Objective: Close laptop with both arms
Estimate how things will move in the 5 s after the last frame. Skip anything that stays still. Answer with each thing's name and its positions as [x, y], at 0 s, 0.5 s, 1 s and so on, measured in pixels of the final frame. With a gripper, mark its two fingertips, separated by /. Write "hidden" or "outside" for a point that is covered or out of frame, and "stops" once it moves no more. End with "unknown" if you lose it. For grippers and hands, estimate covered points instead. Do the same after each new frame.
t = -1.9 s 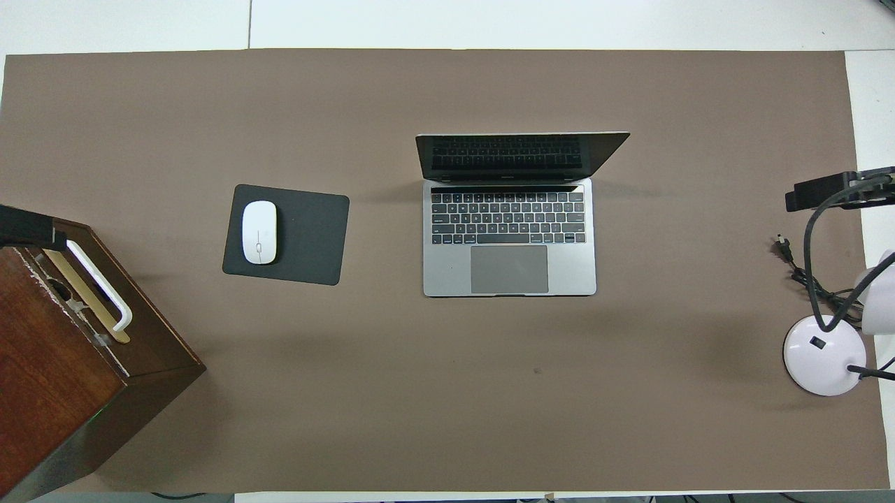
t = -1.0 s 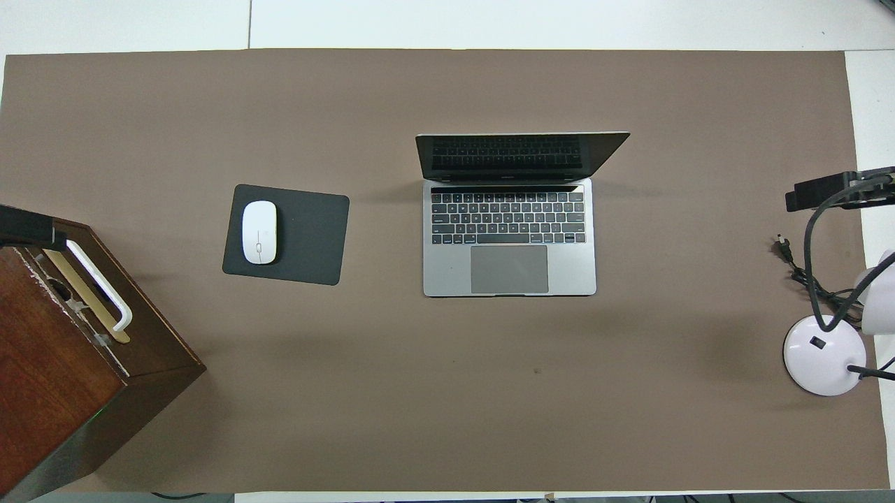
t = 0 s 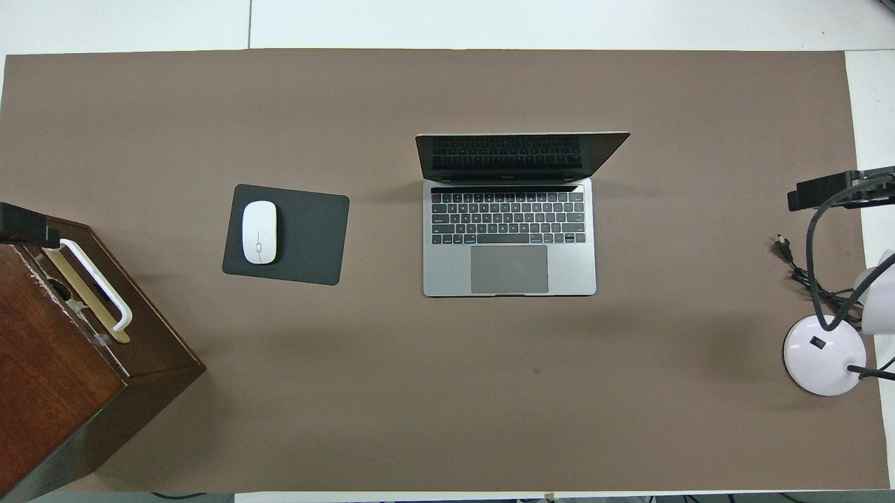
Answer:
robot's left gripper: [50, 238]/outside [20, 243]/[19, 243] [33, 236]/[32, 236] [79, 225]/[78, 225] [172, 217]/[171, 217] [262, 219]/[261, 219] [334, 234]/[334, 234] [399, 254]/[398, 254] [423, 262]/[423, 262] [430, 262]/[430, 262] [430, 266]/[429, 266]
robot's right gripper: [870, 196]/[794, 200] [876, 196]/[800, 200] [876, 196]/[800, 200] [884, 195]/[808, 199] [888, 169]/[818, 174] [856, 107]/[804, 116] [807, 47]/[806, 47] outside outside [562, 17]/[561, 17] [507, 46]/[506, 46]

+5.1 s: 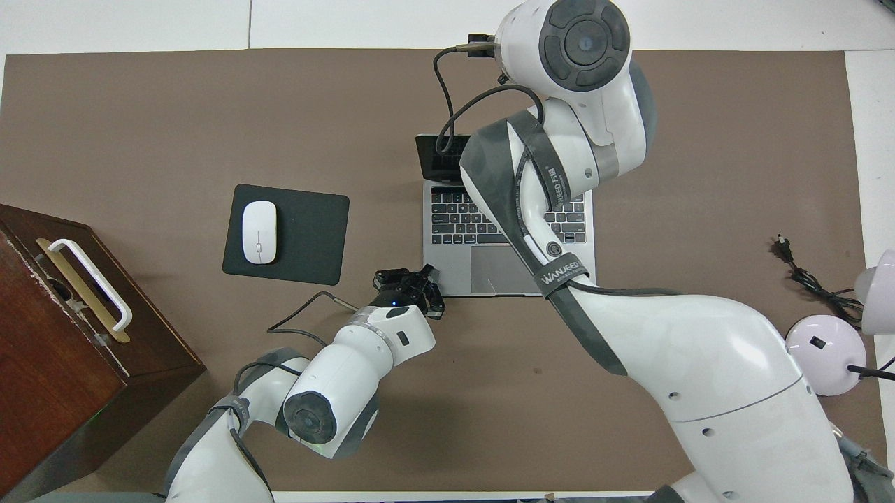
silver laptop: [513, 214] [513, 214] [513, 218] [513, 226] [513, 234] stops
robot's right gripper: [506, 46]/[506, 46] [505, 70]/[505, 70] [495, 123]/[494, 123] [502, 167]/[502, 167] [504, 198]/[504, 198] [506, 214]/[506, 214] [508, 219]/[507, 219] stops

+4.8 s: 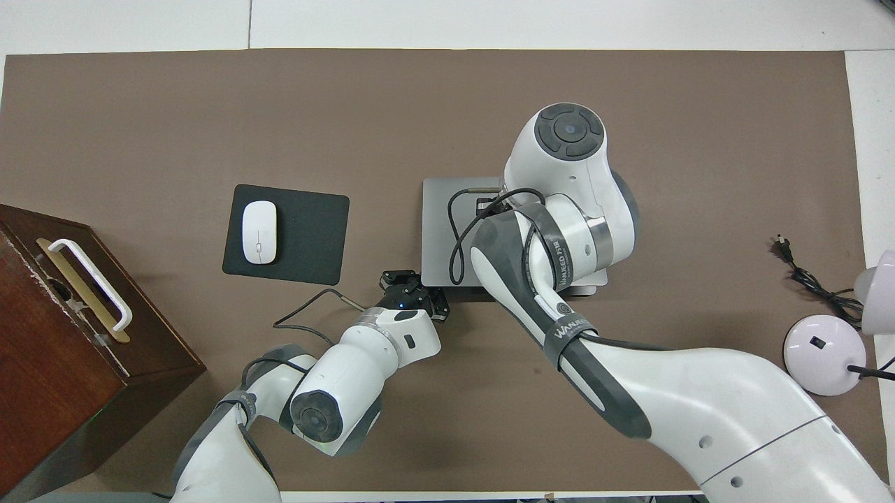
robot's left gripper: [435, 268]/[435, 268] [435, 268]/[435, 268] [435, 268]/[435, 268] [435, 268]/[435, 268] [433, 272]/[433, 272] [423, 284]/[422, 284] [384, 319]/[384, 319] [325, 324]/[325, 324] [232, 295]/[231, 295] [125, 275]/[100, 273] [101, 271]/[21, 273]
robot's right gripper: [508, 223]/[508, 223] [529, 214]/[529, 214] [609, 182]/[608, 182] [812, 164]/[811, 164] [894, 198]/[838, 206] [890, 216]/[810, 214] [891, 217]/[810, 215] [894, 217]/[815, 216] [894, 217]/[814, 218] [890, 217]/[811, 218] [880, 220]/[803, 220]

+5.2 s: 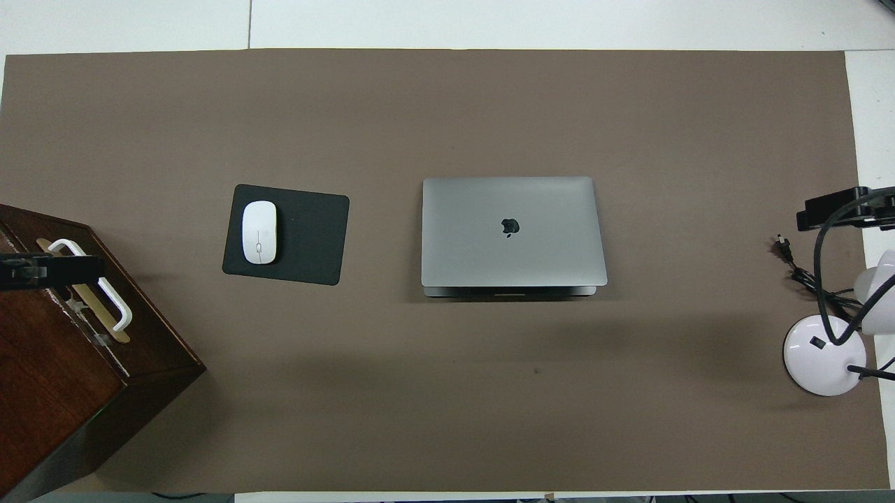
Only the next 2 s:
robot's left gripper: [95, 266]/[14, 269] [75, 233]/outside [96, 232]/[19, 238] stops

